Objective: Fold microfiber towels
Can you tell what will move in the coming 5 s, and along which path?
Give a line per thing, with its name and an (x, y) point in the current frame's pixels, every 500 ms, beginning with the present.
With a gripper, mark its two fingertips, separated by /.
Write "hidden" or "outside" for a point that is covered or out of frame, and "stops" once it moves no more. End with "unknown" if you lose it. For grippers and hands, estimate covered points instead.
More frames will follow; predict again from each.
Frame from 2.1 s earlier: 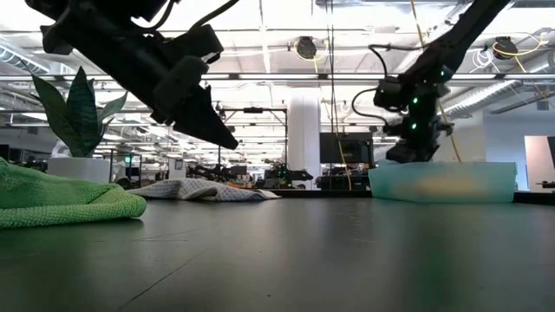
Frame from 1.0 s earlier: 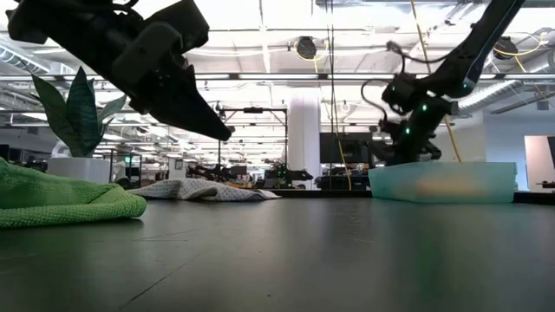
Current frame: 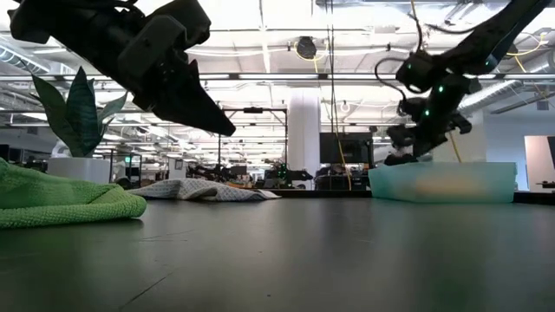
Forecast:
left gripper: (230, 135)/(235, 129) (232, 130)/(237, 124) (235, 125)/(239, 118) (236, 122)/(240, 115) (236, 121)/(241, 114) (237, 121)/(241, 114) (206, 97)/(210, 90) (173, 72)/(177, 66) (208, 121)/(212, 117) (241, 181)/(245, 177) (253, 203)/(258, 198)
right gripper: (393, 146)/(415, 157) (392, 157)/(410, 165) (391, 172)/(405, 176) (388, 177)/(399, 180) (384, 174)/(394, 177) (388, 182)/(398, 185) (386, 162)/(392, 166) (382, 139)/(386, 144) (386, 135)/(388, 141) (387, 137)/(389, 143) (376, 131)/(379, 139)

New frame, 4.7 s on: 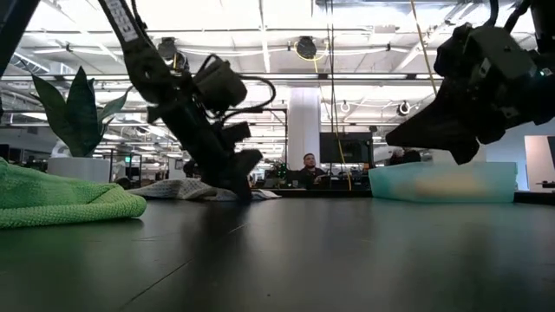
light gray waffle towel: (201, 191) (211, 193) (245, 180) (257, 192) (251, 205) (251, 205) (251, 205) (251, 205) (255, 205) stops
left gripper: (245, 202)/(251, 197) (260, 204)/(265, 199) (252, 157)/(257, 150) (237, 116)/(254, 113) (240, 103)/(261, 101) (250, 90)/(266, 84) (259, 82)/(271, 73) (268, 86)/(277, 78) (270, 77)/(279, 68) (307, 92)/(310, 74) (373, 193)/(379, 186)
right gripper: (385, 137)/(388, 144) (368, 126)/(372, 134) (375, 96)/(378, 103) (379, 143)/(393, 152) (367, 170)/(384, 179) (352, 144)/(362, 151) (351, 144)/(364, 151) (341, 189)/(362, 201) (308, 107)/(316, 115) (350, 88)/(355, 94) (387, 61)/(393, 69)

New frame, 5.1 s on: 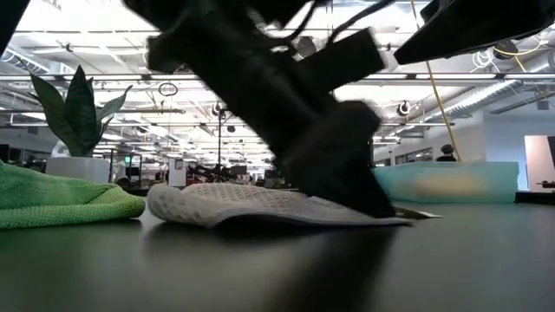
light gray waffle towel: (260, 205) (277, 205) (225, 180) (126, 173) (143, 154) (161, 134) (261, 152) (281, 156) (319, 185) (338, 203) (323, 208)
left gripper: (387, 218)/(395, 213) (382, 213)/(387, 209) (279, 90)/(288, 84) outside outside outside outside (191, 52)/(198, 48) (215, 120)/(220, 117) (224, 178)/(239, 174) (196, 189)/(214, 181)
right gripper: (394, 55)/(400, 63) (398, 56)/(404, 66) (399, 56)/(405, 65) (331, 149)/(347, 163) (342, 113)/(353, 123) (352, 77)/(359, 83) outside (406, 9)/(414, 15) (384, 87)/(389, 93) (378, 127)/(382, 132) (427, 168)/(433, 172)

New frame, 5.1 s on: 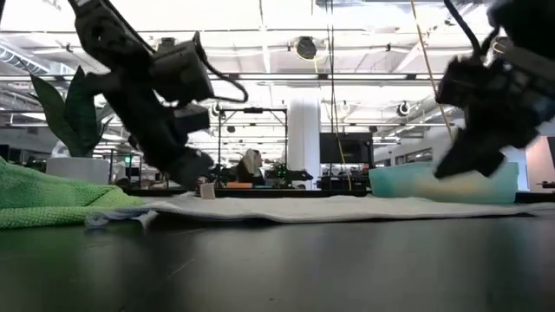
light gray waffle towel: (321, 209) (317, 210) (290, 211) (262, 211) (264, 208) (274, 207) (284, 206) (286, 206) (288, 205) (306, 195) (325, 182)
left gripper: (193, 190)/(211, 181) (189, 199)/(202, 193) (150, 182)/(159, 176) (109, 163)/(115, 156) (152, 131)/(160, 120) (159, 126)/(166, 116) (164, 118)/(171, 111) (128, 142)/(152, 132) (69, 203)/(113, 195) (73, 178)/(116, 171) (98, 198)/(140, 191)
right gripper: (434, 173)/(441, 178) (476, 206)/(476, 213) (432, 204)/(434, 209) (381, 199)/(386, 203) (359, 196)/(364, 200) (374, 183)/(387, 189) (403, 178)/(410, 184) (418, 174)/(431, 184) (426, 199)/(448, 214) (468, 166)/(475, 174) (463, 120)/(470, 127)

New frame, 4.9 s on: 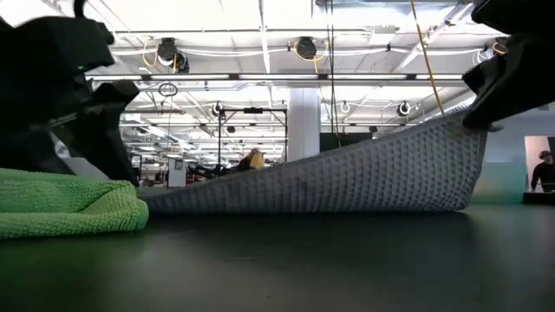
light gray waffle towel: (325, 182) (322, 179) (319, 165) (319, 158) (328, 185) (328, 199) (330, 205) (328, 206) (323, 206) stops
green microfiber towel: (61, 205) (61, 205) (37, 205) (14, 205) stops
left gripper: (95, 199)/(142, 192) (116, 187)/(129, 181) (136, 137)/(143, 131) (161, 102)/(168, 96) (196, 156)/(201, 151) (198, 176)/(203, 172) (197, 180)/(206, 176) (196, 179)/(214, 177) (180, 193)/(203, 191) (182, 197)/(194, 193) (173, 197)/(186, 195)
right gripper: (463, 120)/(470, 127) (460, 114)/(466, 121) (477, 98)/(484, 105) (483, 96)/(490, 103) (429, 152)/(435, 158) (421, 178)/(426, 184) (414, 180)/(419, 185) (399, 168)/(405, 173) (394, 167)/(398, 172) (386, 156)/(390, 162) (393, 152)/(398, 159)

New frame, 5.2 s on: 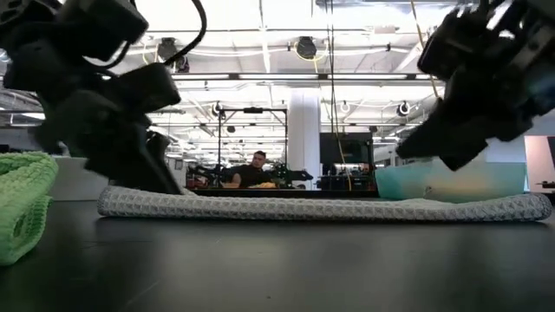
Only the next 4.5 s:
light gray waffle towel: (319, 207) (304, 209) (297, 209) (290, 210) (290, 210) (290, 209) (290, 207) (298, 208) (301, 208) (304, 207)
left gripper: (170, 198)/(183, 195) (128, 198)/(154, 196) (112, 181)/(144, 182) (95, 165)/(134, 167) (80, 204)/(100, 199) (69, 206)/(90, 205) (106, 202)/(124, 200) (137, 200)/(158, 199) (152, 201)/(171, 197) (163, 201)/(179, 196)
right gripper: (396, 151)/(401, 158) (398, 188)/(403, 194) (392, 183)/(397, 189) (385, 178)/(390, 185) (382, 174)/(388, 181) (382, 180)/(387, 186) (381, 193)/(386, 198) (445, 204)/(460, 208) (436, 202)/(453, 206) (408, 198)/(425, 201)

